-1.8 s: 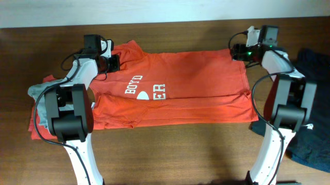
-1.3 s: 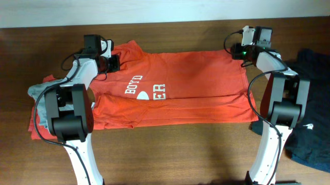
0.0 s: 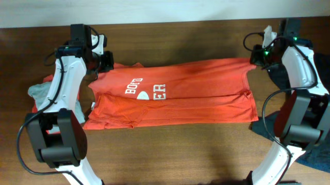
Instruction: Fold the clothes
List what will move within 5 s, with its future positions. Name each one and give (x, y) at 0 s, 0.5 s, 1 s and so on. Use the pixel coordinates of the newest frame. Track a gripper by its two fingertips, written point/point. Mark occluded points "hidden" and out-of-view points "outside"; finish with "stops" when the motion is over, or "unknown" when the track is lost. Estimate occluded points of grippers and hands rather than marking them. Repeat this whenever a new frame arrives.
red T-shirt with white lettering: (172, 95) (171, 99) (171, 103) (170, 106) stops
robot's left gripper: (111, 66)/(111, 66) (108, 86)/(108, 86) (108, 96)/(108, 96) (105, 101)/(109, 100) (106, 89)/(114, 88) (111, 91)/(119, 90) (101, 94)/(112, 91) (104, 93)/(115, 89) (106, 91)/(116, 88) (112, 93)/(112, 93) (114, 92)/(114, 92)
robot's right gripper: (251, 61)/(252, 61) (254, 78)/(255, 78) (253, 84)/(254, 84) (251, 85)/(257, 87) (248, 87)/(258, 90) (251, 86)/(262, 91) stops

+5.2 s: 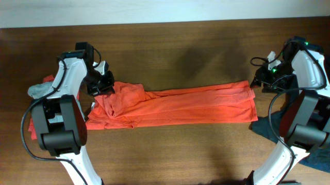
robot's left gripper: (114, 92)/(115, 92) (113, 90)/(115, 89) (116, 100)/(116, 100) (116, 107)/(116, 107) (103, 108)/(109, 106) (102, 92)/(106, 91) (122, 105)/(126, 104) (109, 112)/(113, 111) (105, 113)/(111, 111) (93, 98)/(105, 95) (93, 98)/(106, 95)
robot's right gripper: (250, 87)/(262, 91) (250, 87)/(262, 91) (250, 87)/(261, 91) (250, 87)/(262, 91) (250, 87)/(262, 91) (250, 87)/(262, 91) (250, 87)/(261, 91) (250, 87)/(261, 91) (258, 89)/(275, 97) (251, 93)/(268, 102) (239, 95)/(250, 100)

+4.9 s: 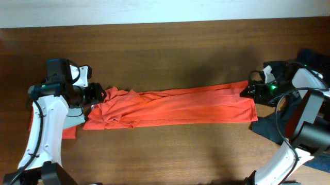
red T-shirt with white lettering: (171, 107) (171, 107) (187, 105) (184, 105) (176, 106) (173, 106) (170, 106) stops
robot's right gripper: (240, 95)/(253, 101) (244, 96)/(245, 97) (270, 89)/(270, 89) (233, 88)/(233, 89) (202, 91)/(202, 91) (193, 95)/(193, 95) (182, 96)/(186, 95) (203, 90)/(211, 89) (216, 93)/(224, 93) (213, 99)/(216, 99) (203, 95)/(203, 95)

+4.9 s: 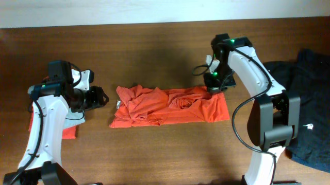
red T-shirt with white lettering: (170, 106) (170, 106) (170, 106) (168, 106) (165, 106) (165, 106) (166, 107) (138, 103) (133, 102) (151, 106) (163, 109)
robot's left gripper: (96, 103)/(108, 100) (96, 103)/(108, 99) (96, 103)/(108, 99) (96, 102)/(108, 99) (95, 102)/(109, 98) (97, 98)/(115, 94) (122, 109)/(132, 107) (92, 97)/(93, 97) (115, 88)/(116, 88) (148, 92)/(149, 92) (168, 106)/(179, 110)
robot's right gripper: (211, 94)/(211, 94) (176, 103)/(177, 102) (196, 88)/(197, 88) (184, 100)/(185, 100) (174, 98)/(177, 97) (199, 70)/(205, 68) (209, 70)/(215, 69) (211, 70)/(217, 69) (213, 72)/(219, 72) stops

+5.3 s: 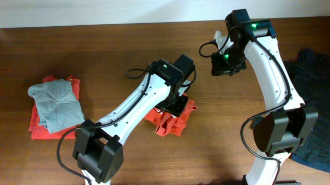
robot's left gripper: (167, 109)/(178, 114) (141, 77)/(152, 78) (149, 92)/(159, 93) (148, 92)/(160, 94) (148, 92)/(159, 94) (148, 93)/(159, 95) (145, 94)/(157, 96) (144, 94)/(157, 97) (141, 99)/(155, 102) (135, 93)/(151, 97) (139, 90)/(154, 93)
robot's right gripper: (213, 73)/(219, 73) (194, 84)/(195, 84) (181, 106)/(182, 106) (180, 105)/(181, 105) (170, 99)/(171, 99) (204, 104)/(205, 104) (190, 92)/(190, 92) (182, 119)/(184, 119) (197, 114)/(200, 114) (212, 109)/(216, 110) (214, 109)/(217, 110)

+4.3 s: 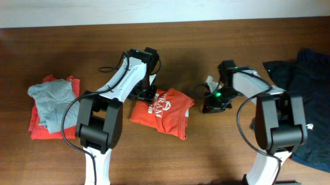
red T-shirt with white lettering: (164, 112) (164, 112) (164, 112) (164, 112) (164, 112) (167, 113) (167, 114) (166, 114) (166, 114) (140, 108) (98, 99)
robot's left gripper: (136, 102)/(149, 105) (138, 87)/(153, 89) (141, 101)/(154, 103) (138, 101)/(152, 102) (143, 103)/(154, 103) (147, 105)/(151, 105) (147, 104)/(156, 104) (147, 105)/(159, 104) (156, 108)/(157, 108) (132, 96)/(135, 96) (83, 86)/(87, 85)
robot's right gripper: (204, 112)/(207, 112) (214, 109)/(217, 110) (214, 109)/(217, 110) (214, 109)/(217, 110) (214, 109)/(217, 110) (200, 107)/(203, 106) (182, 110)/(185, 109) (182, 115)/(184, 115) (182, 115)/(184, 115) (199, 95)/(203, 95) (207, 93)/(211, 93)

